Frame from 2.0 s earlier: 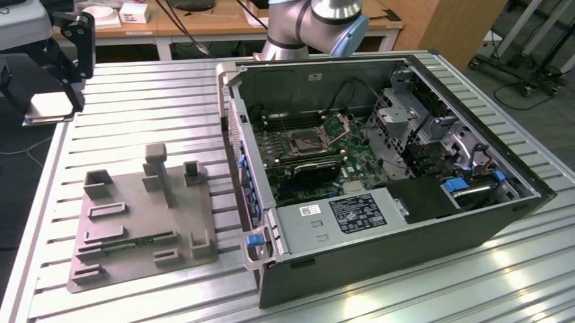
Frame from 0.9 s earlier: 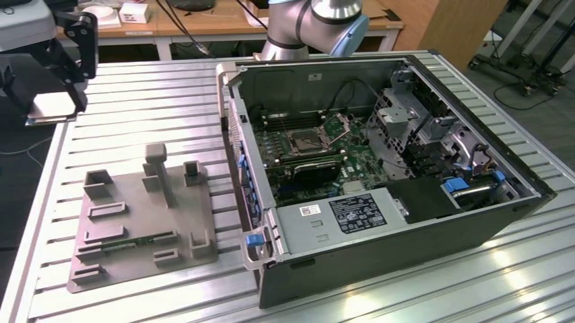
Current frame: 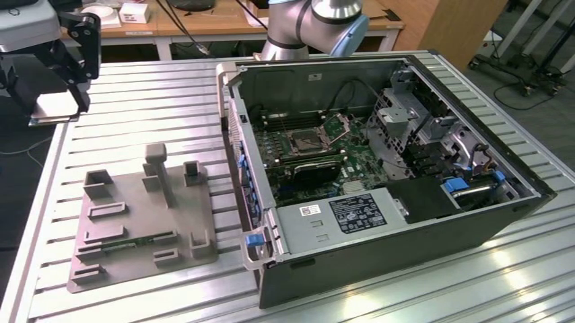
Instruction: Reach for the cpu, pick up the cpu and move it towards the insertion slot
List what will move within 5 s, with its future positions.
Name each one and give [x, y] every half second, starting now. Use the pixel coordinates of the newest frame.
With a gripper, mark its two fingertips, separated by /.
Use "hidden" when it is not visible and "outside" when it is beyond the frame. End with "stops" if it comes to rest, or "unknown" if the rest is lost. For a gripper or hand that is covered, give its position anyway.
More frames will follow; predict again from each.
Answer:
square silver CPU: [56, 108] [58, 108] [60, 109] [62, 109] [66, 109] [71, 109] [75, 108] [78, 108] [80, 108] [83, 108] [86, 108]
gripper: [124, 154]/[83, 158] [125, 154]/[85, 158] [127, 154]/[87, 159] [128, 154]/[88, 158] [132, 154]/[92, 158] [137, 153]/[97, 158] [139, 153]/[100, 157] [142, 153]/[102, 157] [144, 153]/[105, 157] [146, 153]/[107, 157] [148, 152]/[110, 157]

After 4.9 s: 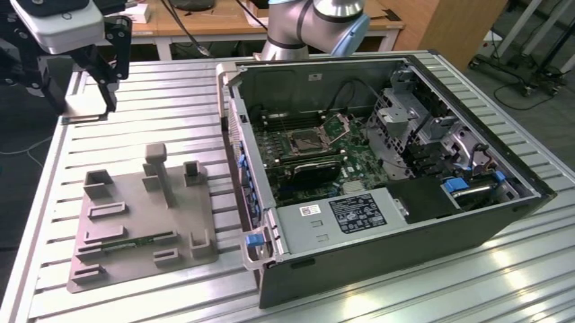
square silver CPU: [85, 108] [88, 108] [91, 108] [93, 108] [96, 107] [98, 107] [100, 107] [102, 107] [106, 107] [109, 107] [112, 106]
gripper: [148, 152]/[109, 157] [150, 152]/[111, 157] [152, 152]/[114, 156] [154, 152]/[116, 156] [156, 152]/[118, 156] [159, 152]/[121, 156] [160, 152]/[123, 156] [163, 151]/[125, 156] [165, 151]/[127, 155] [169, 151]/[131, 155] [172, 150]/[135, 155]

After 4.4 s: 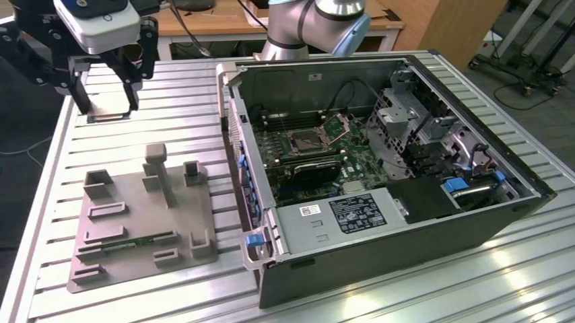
square silver CPU: [109, 107] [112, 106] [115, 106] [118, 106] [120, 106] [122, 106] [124, 106] [125, 106] [128, 106] stops
gripper: [168, 151]/[130, 155] [171, 150]/[134, 155] [173, 150]/[136, 154] [175, 150]/[138, 154] [178, 150]/[141, 154] [179, 150]/[143, 154] [180, 150]/[144, 154] [181, 150]/[145, 154] [184, 150]/[148, 154] stops

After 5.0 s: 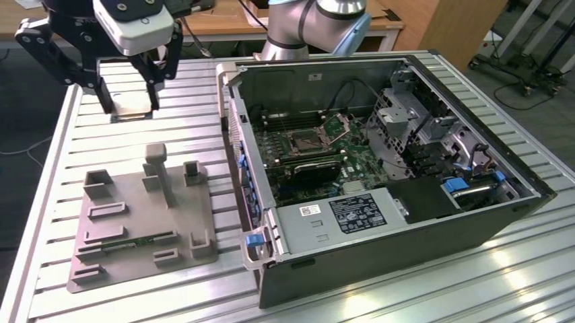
square silver CPU: [131, 106] [133, 106] [134, 106] [136, 106] [138, 106] [139, 106] [141, 106] [142, 106] stops
gripper: [187, 150]/[150, 154] [188, 150]/[152, 154] [189, 150]/[154, 154] [191, 150]/[155, 154] [192, 150]/[156, 154] [193, 150]/[158, 154] [194, 150]/[159, 154] [196, 150]/[160, 154] stops

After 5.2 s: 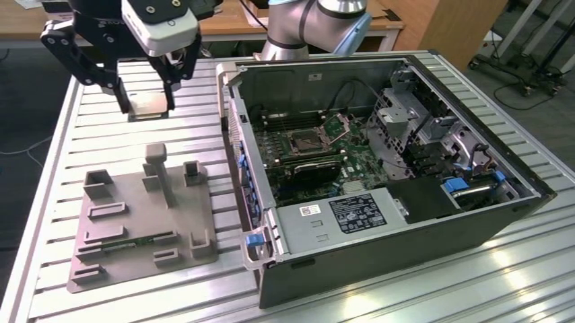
square silver CPU: [147, 106] [149, 106] [151, 106] [152, 106] [154, 106] [156, 106] [158, 106] [160, 105] [162, 105] stops
gripper: [200, 149]/[165, 153] [202, 149]/[167, 153] [203, 149]/[168, 153] [204, 149]/[169, 153] [206, 149]/[171, 153] [207, 149]/[172, 153] [208, 149]/[174, 153] [210, 149]/[175, 153] [211, 149]/[177, 152] stops

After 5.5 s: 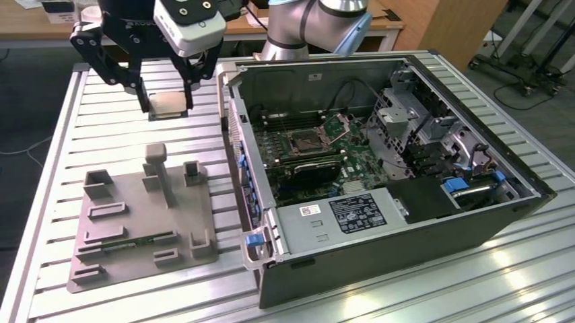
square silver CPU: [167, 105] [169, 105] [171, 105] [173, 105] [176, 105] [178, 104] [181, 104] [183, 104] [187, 104] [194, 103] [206, 102]
gripper: [217, 148]/[183, 152] [219, 148]/[184, 152] [220, 148]/[186, 152] [222, 148]/[188, 151] [224, 147]/[190, 151] [226, 147]/[192, 151] [228, 147]/[194, 151] [230, 147]/[196, 151] [233, 147]/[200, 150] [239, 146]/[206, 149] [250, 144]/[218, 148]

